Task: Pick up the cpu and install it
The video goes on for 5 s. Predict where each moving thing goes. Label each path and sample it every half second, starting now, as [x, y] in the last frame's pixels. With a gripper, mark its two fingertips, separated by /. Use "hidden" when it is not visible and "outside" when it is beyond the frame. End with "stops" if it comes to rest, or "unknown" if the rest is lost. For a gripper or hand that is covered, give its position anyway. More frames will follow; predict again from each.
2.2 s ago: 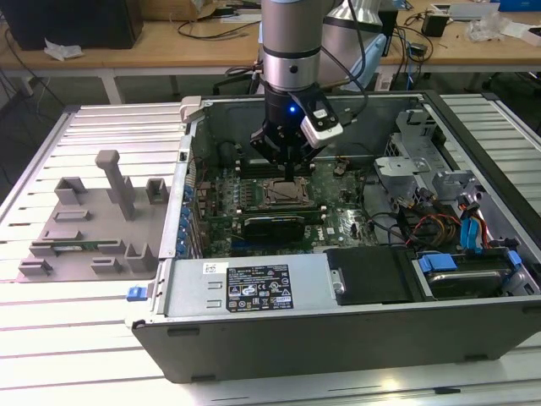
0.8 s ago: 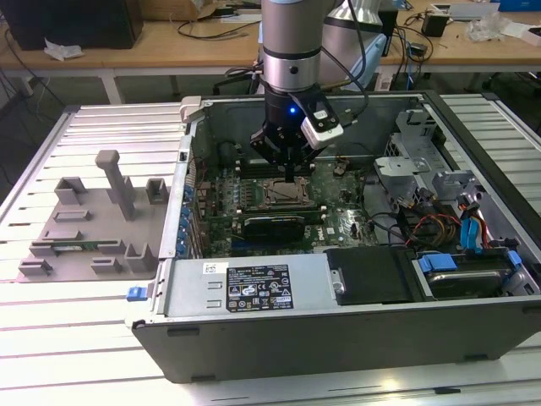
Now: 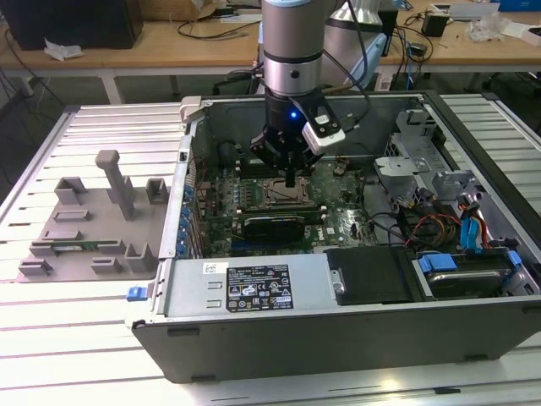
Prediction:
gripper: [290, 189]/[289, 189] [290, 194]/[290, 194] [288, 196]/[288, 196] [284, 198]/[283, 198] [283, 198]/[282, 198] [281, 199]/[280, 199] [279, 200]/[279, 200] [279, 201]/[278, 201] [278, 201]/[278, 201] [272, 203]/[272, 203] [269, 206]/[268, 206]

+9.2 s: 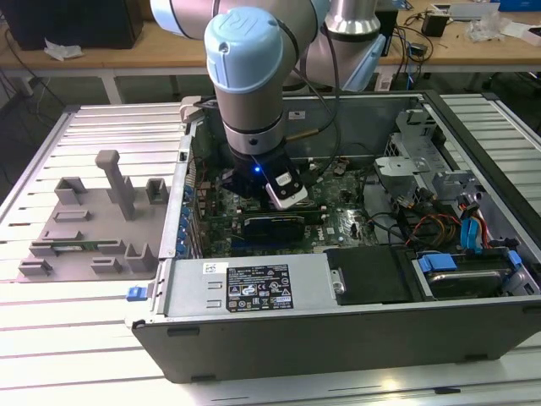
gripper: [265, 209]/[265, 209] [265, 208]/[265, 208] [265, 208]/[265, 208] [265, 205]/[265, 205] [268, 202]/[268, 202] [275, 200]/[275, 200] [277, 200]/[277, 200] [277, 202]/[277, 202] [271, 203]/[271, 203] [266, 205]/[266, 205] [265, 206]/[265, 206]

